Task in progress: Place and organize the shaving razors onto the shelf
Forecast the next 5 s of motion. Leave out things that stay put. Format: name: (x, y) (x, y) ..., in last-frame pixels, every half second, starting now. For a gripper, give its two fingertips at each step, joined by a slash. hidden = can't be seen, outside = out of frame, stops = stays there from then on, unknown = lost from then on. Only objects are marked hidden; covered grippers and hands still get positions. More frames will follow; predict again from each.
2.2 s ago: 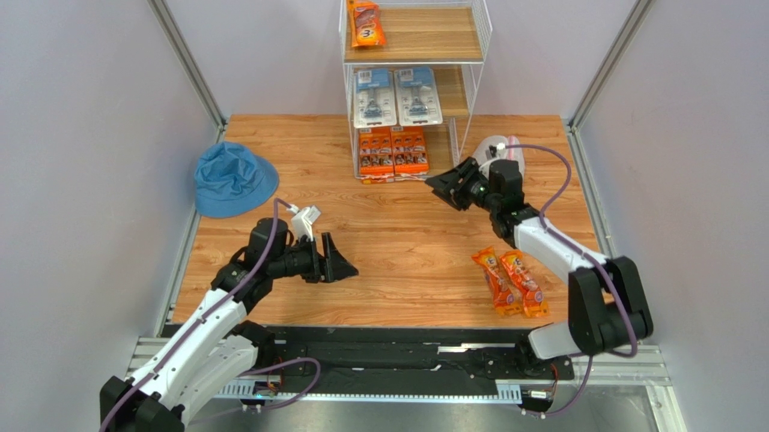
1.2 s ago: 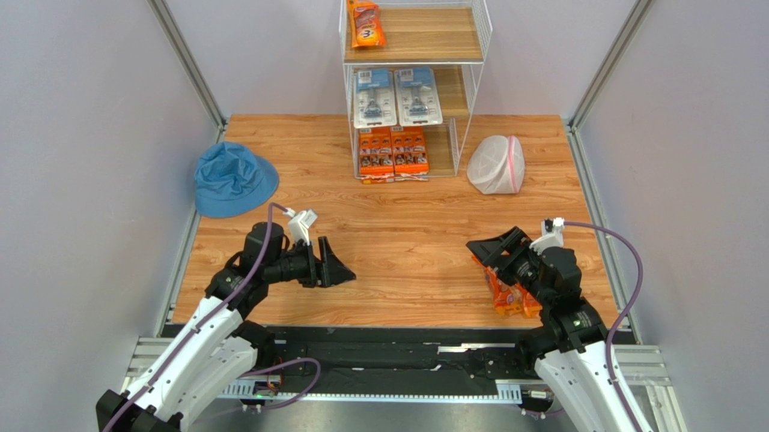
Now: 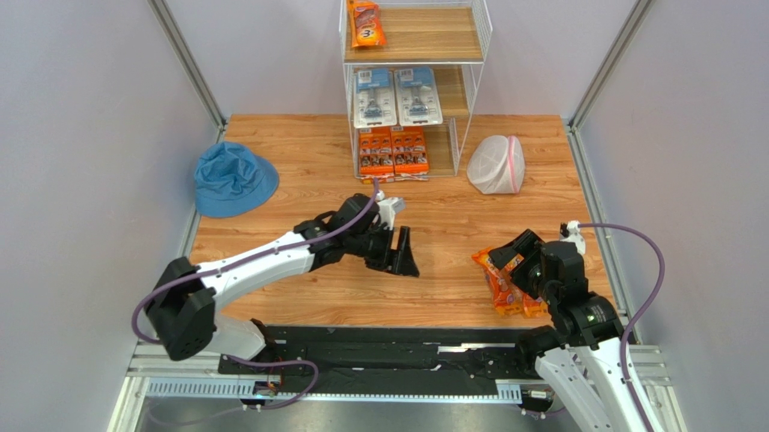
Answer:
orange razor pack: (496, 281) (496, 281) (496, 281) (496, 282) (491, 283) (470, 267) (449, 227) (445, 238) stops
robot's left gripper: (399, 270)/(418, 274) (451, 264)/(471, 263) (468, 263)/(487, 258) (475, 263)/(494, 259) (485, 261)/(485, 261) (457, 241)/(457, 241) (433, 206)/(433, 206) (430, 214)/(430, 214) (429, 211)/(429, 211) (433, 209)/(433, 209) (437, 212)/(437, 212)
robot's right gripper: (491, 253)/(513, 271) (499, 255)/(520, 274) (508, 257)/(529, 277) (510, 261)/(531, 281) (511, 263)/(531, 283) (493, 265)/(513, 283) (463, 257)/(476, 267) (457, 248)/(465, 256) (458, 251)/(466, 258) (454, 252)/(458, 258) (454, 252)/(454, 253)

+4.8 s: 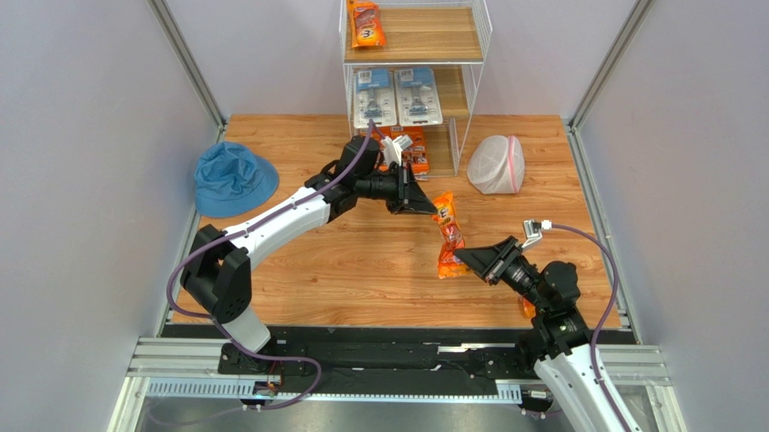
orange razor pack: (449, 235) (449, 236) (443, 203) (431, 137) (414, 66) (404, 27) (398, 25) (398, 24) (406, 29) (411, 34) (408, 25)
robot's left gripper: (437, 211)/(437, 211) (425, 217)/(442, 213) (368, 204)/(397, 203) (330, 244)/(361, 243) (324, 258)/(355, 258) (321, 266)/(351, 266) (322, 270)/(351, 271) stops
robot's right gripper: (454, 251)/(455, 252) (454, 253)/(454, 253) (453, 239)/(454, 240) (444, 151)/(446, 152) (427, 81)/(429, 82) (413, 39)/(414, 40) (407, 33)/(408, 36) (403, 28)/(408, 42) (404, 31)/(414, 54) (409, 51)/(417, 66) (410, 36)/(412, 42)

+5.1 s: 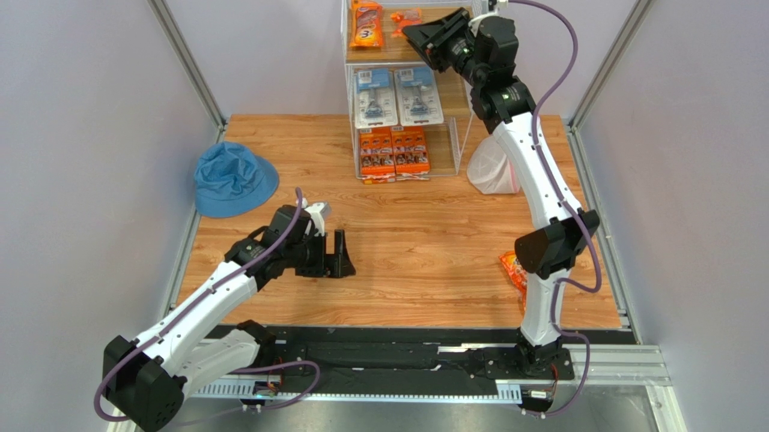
orange razor pack: (524, 283) (524, 283) (524, 283) (524, 283) (524, 283) (524, 283) (523, 283) (520, 284) (510, 281) (476, 262) (423, 259)
robot's left gripper: (326, 270)/(354, 271) (327, 271)/(354, 271) (327, 271)/(354, 271) (327, 270)/(354, 271) (331, 270)/(358, 270) (334, 269)/(360, 270) (339, 268)/(364, 268) (340, 267)/(365, 267) (340, 268)/(365, 268) (345, 267)/(369, 267) (365, 265)/(381, 268)
robot's right gripper: (408, 29)/(411, 35) (396, 40)/(398, 45) (396, 27)/(404, 51) (401, 64)/(412, 87) (453, 143)/(475, 159) (494, 224)/(528, 239) (491, 252)/(529, 258) (493, 274)/(527, 273) (504, 275)/(507, 275) (479, 251)/(481, 251) (423, 247)/(423, 247)

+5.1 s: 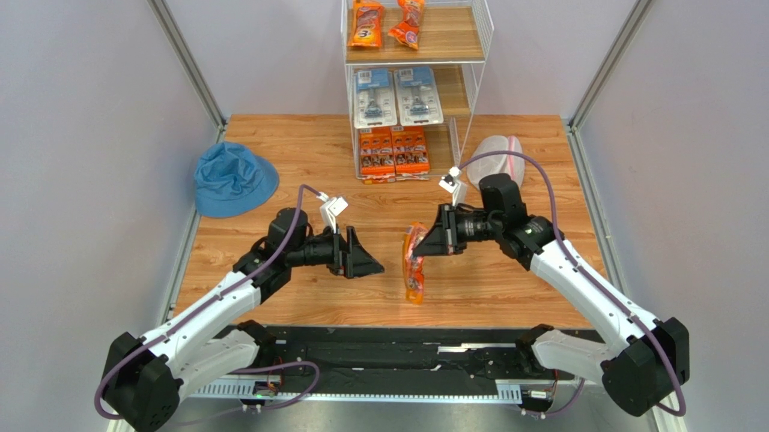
orange razor pack: (415, 263) (389, 277) (384, 277) (384, 276) (383, 274) (381, 276) (377, 270) (381, 255) (392, 241) (393, 234) (397, 235)
robot's left gripper: (370, 263)/(384, 268) (375, 261)/(386, 270) (372, 262)/(383, 273) (370, 261)/(379, 274) (369, 264)/(378, 278) (378, 263)/(382, 273) (378, 269)/(378, 269) (384, 248)/(385, 248) (396, 237)/(396, 237) stops
robot's right gripper: (413, 253)/(413, 253) (384, 267)/(384, 267) (381, 267)/(381, 267) (382, 266)/(382, 266) (381, 264)/(381, 264) (379, 267)/(379, 266) (379, 264)/(386, 256) (399, 277)/(411, 266) (397, 278)/(404, 270) (391, 271)/(393, 270) (397, 269)/(397, 269)

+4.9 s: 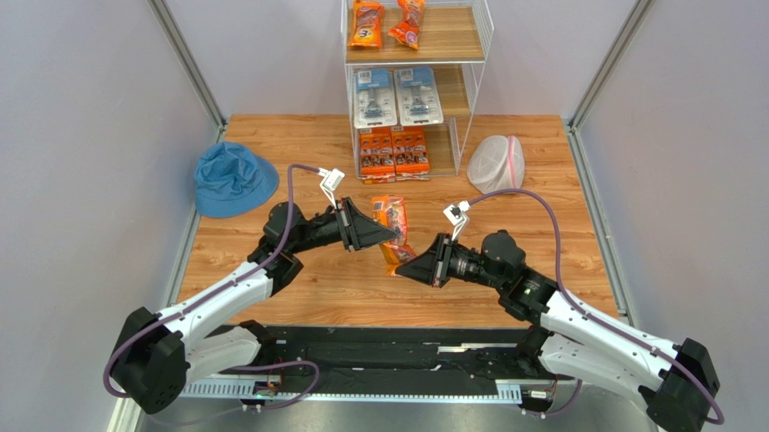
orange razor pack: (393, 234) (423, 244) (427, 231) (420, 174) (416, 98) (423, 53) (435, 46) (446, 50) (460, 56) (460, 68) (461, 109)
robot's left gripper: (396, 232)/(396, 232) (389, 242)/(396, 246) (379, 247)/(390, 253) (371, 268)/(383, 273) (368, 278)/(380, 282) (367, 281)/(379, 285) (367, 282)/(379, 286) (367, 282)/(379, 286) (367, 282)/(379, 286) (367, 281)/(378, 286) (377, 224)/(388, 229)
robot's right gripper: (397, 268)/(397, 268) (401, 263)/(401, 263) (407, 259)/(407, 259) (396, 205)/(396, 205) (396, 132)/(396, 132) (405, 68)/(405, 68) (423, 53)/(423, 53) (430, 66)/(430, 66) (449, 77)/(449, 78) (457, 88)/(457, 88) (458, 127)/(458, 127)

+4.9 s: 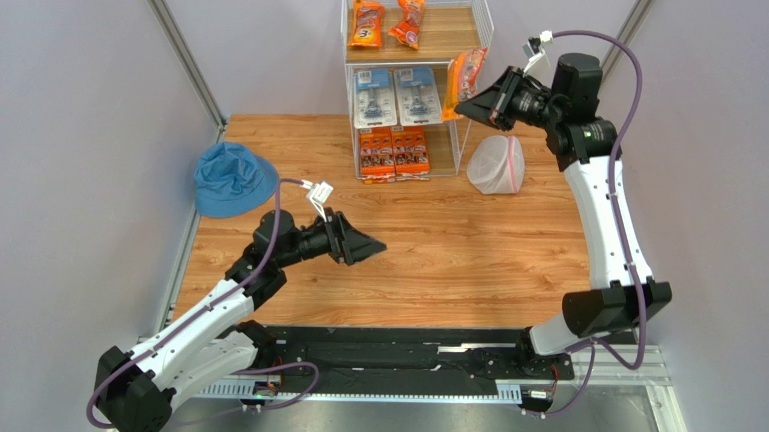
orange razor pack: (464, 83) (453, 183) (444, 212) (446, 209) (448, 209) (426, 232) (428, 232) (435, 228) (438, 227) stops
robot's left gripper: (374, 240)/(386, 245) (398, 209)/(403, 208) (425, 218)/(414, 208) (442, 232)/(430, 208) (449, 223)/(435, 199) (447, 212)/(435, 195) (438, 210)/(436, 208) (447, 203)/(446, 200) (452, 205)/(451, 203) (449, 234)/(441, 212) (417, 255)/(414, 245)
robot's right gripper: (458, 107)/(458, 107) (448, 199)/(448, 199) (442, 216)/(442, 216) (436, 219)/(436, 219) (434, 238)/(434, 238) (435, 256)/(435, 256) (439, 262)/(447, 252) (450, 259)/(453, 255) (428, 244)/(431, 244) (432, 245)/(433, 246) (435, 241)/(436, 241)

